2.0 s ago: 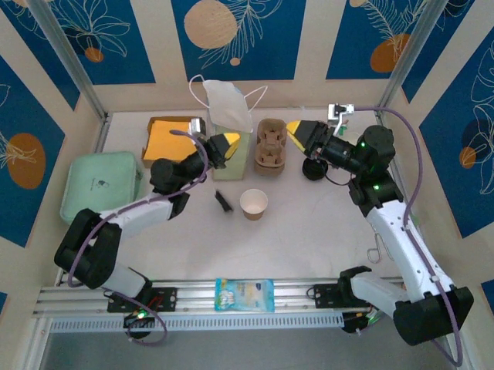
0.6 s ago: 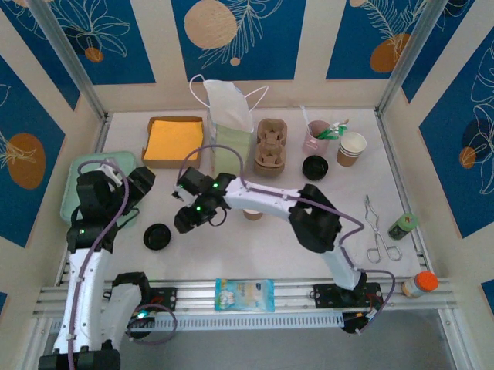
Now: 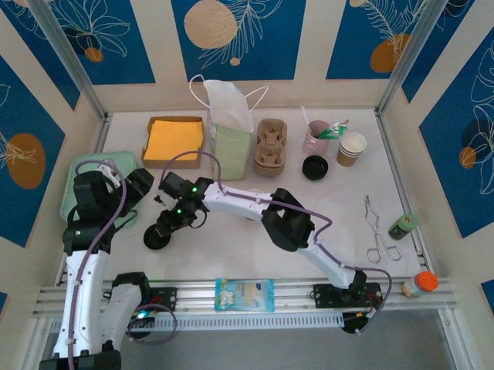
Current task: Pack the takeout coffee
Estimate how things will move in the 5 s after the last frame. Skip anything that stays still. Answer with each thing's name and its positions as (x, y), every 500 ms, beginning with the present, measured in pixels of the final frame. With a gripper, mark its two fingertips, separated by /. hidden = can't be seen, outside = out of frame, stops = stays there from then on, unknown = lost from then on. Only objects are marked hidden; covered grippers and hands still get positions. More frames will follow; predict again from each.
black cup lid: (157, 237) (176, 209) (195, 182) (213, 157) (226, 145) (229, 145) (229, 148) (230, 152) (233, 154) (238, 162) (243, 175)
robot's left gripper: (139, 184)/(149, 174) (140, 186)/(149, 175) (144, 181)/(154, 172) (182, 167)/(180, 151) (218, 158)/(210, 140) (227, 152)/(219, 135) (225, 146)/(221, 138) (227, 149)/(225, 145) (230, 150)/(228, 147) (234, 157)/(233, 154) (243, 175)/(242, 173)
robot's right gripper: (164, 233)/(173, 228) (167, 234)/(174, 231) (184, 223)/(185, 222) (233, 153)/(234, 152) (245, 138)/(246, 138) (244, 146)/(245, 145) (240, 149)/(241, 148) (244, 156)/(244, 155) (248, 167)/(253, 160) (266, 171)/(277, 161) (287, 172)/(299, 163)

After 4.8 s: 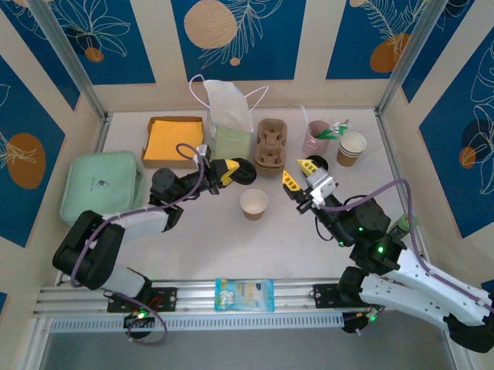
black cup lid: (242, 171) (245, 180) (248, 189) (250, 197) (250, 198) (251, 200) (250, 200) stops
robot's left gripper: (239, 168)/(238, 166) (246, 181)/(245, 179) (249, 190)/(249, 188) (251, 194)/(251, 192) (251, 197)/(251, 195) (251, 200)/(252, 195) (250, 199)/(250, 194) (249, 200)/(249, 193) (250, 197)/(249, 190) (246, 195)/(246, 188) (245, 194)/(245, 187)
robot's right gripper: (284, 171)/(296, 161) (288, 174)/(300, 165) (292, 175)/(304, 167) (294, 177)/(306, 168) (295, 177)/(307, 169) (295, 177)/(307, 169) (296, 177)/(307, 169) (297, 176)/(309, 169) (301, 175)/(312, 168) (305, 175)/(316, 168) (306, 174)/(318, 168)

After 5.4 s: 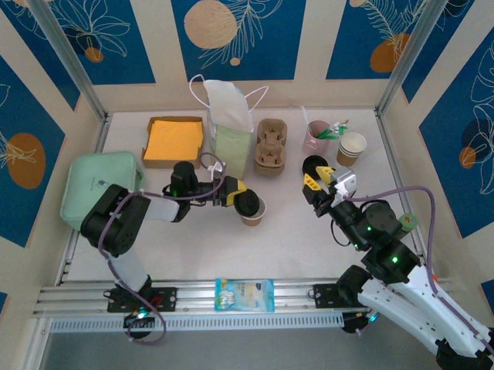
robot's left gripper: (244, 194)/(245, 188) (241, 196)/(245, 190) (238, 199)/(243, 194) (237, 198)/(243, 194) (239, 199)/(245, 196) (240, 199)/(247, 196) (239, 201)/(247, 199) (241, 200)/(249, 198) (238, 200)/(250, 198) (234, 198)/(247, 196) (227, 194)/(238, 191)
robot's right gripper: (306, 174)/(317, 168) (308, 175)/(320, 169) (309, 176)/(320, 170) (309, 176)/(320, 170) (309, 176)/(320, 171) (310, 176)/(320, 171) (310, 176)/(320, 171) (310, 176)/(320, 172) (302, 182)/(315, 176) (295, 184)/(311, 180) (291, 188)/(306, 185)

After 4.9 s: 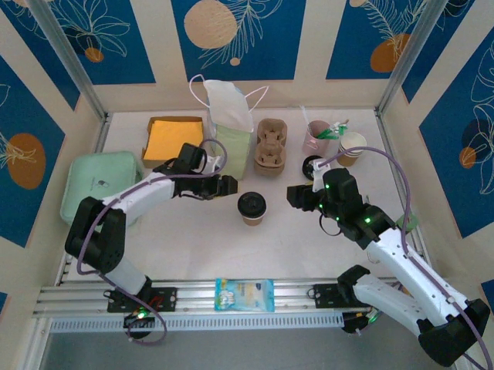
robot's left gripper: (227, 194)/(238, 191) (227, 196)/(237, 194) (230, 199)/(241, 197) (231, 200)/(242, 198) (228, 202)/(241, 200) (228, 198)/(243, 197) (233, 204)/(248, 204) (236, 208)/(246, 208) (239, 209)/(247, 208) stops
robot's right gripper: (291, 188)/(307, 185) (290, 188)/(306, 185) (290, 188)/(306, 185) (291, 188)/(306, 185) (288, 190)/(303, 187) (268, 205)/(285, 202) (262, 200)/(279, 197) (260, 202)/(276, 200) (260, 203)/(273, 204) (261, 196)/(273, 198) (260, 196)/(274, 196)

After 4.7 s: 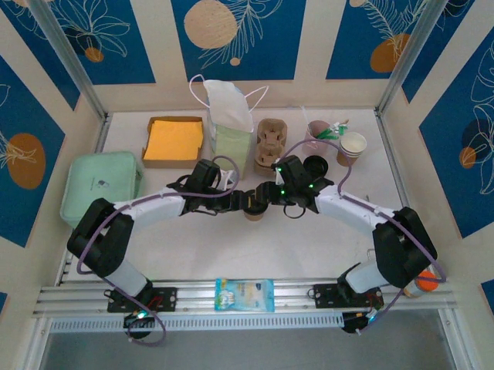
robot's left gripper: (241, 207)/(250, 206) (235, 206)/(247, 204) (232, 199)/(245, 197) (230, 196)/(242, 194) (227, 197)/(239, 194) (227, 197)/(238, 194) (227, 197)/(238, 195) (226, 199)/(237, 197) (228, 197)/(238, 195) (234, 191)/(245, 189) (237, 194)/(248, 194)
robot's right gripper: (261, 195)/(273, 195) (260, 199)/(275, 198) (257, 202)/(273, 200) (254, 203)/(270, 201) (253, 205)/(269, 203) (254, 203)/(270, 201) (255, 205)/(271, 204) (253, 205)/(268, 204) (253, 200)/(269, 199) (256, 218)/(276, 215) (259, 214)/(278, 214)

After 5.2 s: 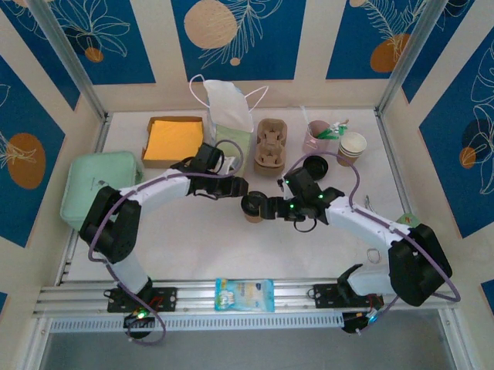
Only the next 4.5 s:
black cup lid: (255, 203) (260, 201) (260, 201) (260, 201) (259, 201) (259, 201) (259, 201) (262, 198) stops
brown paper cup: (255, 207) (259, 205) (259, 204) (259, 204) (259, 204) (259, 204) (259, 204) (262, 202) stops
robot's left gripper: (238, 194)/(248, 193) (240, 200)/(249, 200) (244, 204)/(253, 204) (244, 189)/(253, 188) (240, 187)/(249, 186) (240, 189)/(248, 188) (246, 191)/(254, 190) (249, 192)/(254, 192) (250, 196)/(255, 196) (249, 197)/(260, 196)
robot's right gripper: (265, 212)/(283, 213) (275, 202)/(293, 205) (273, 189)/(291, 193) (272, 188)/(291, 191) (264, 206)/(285, 208) (266, 204)/(286, 208) (267, 203)/(285, 207) (272, 199)/(288, 204) (274, 190)/(290, 194) (274, 186)/(294, 190)

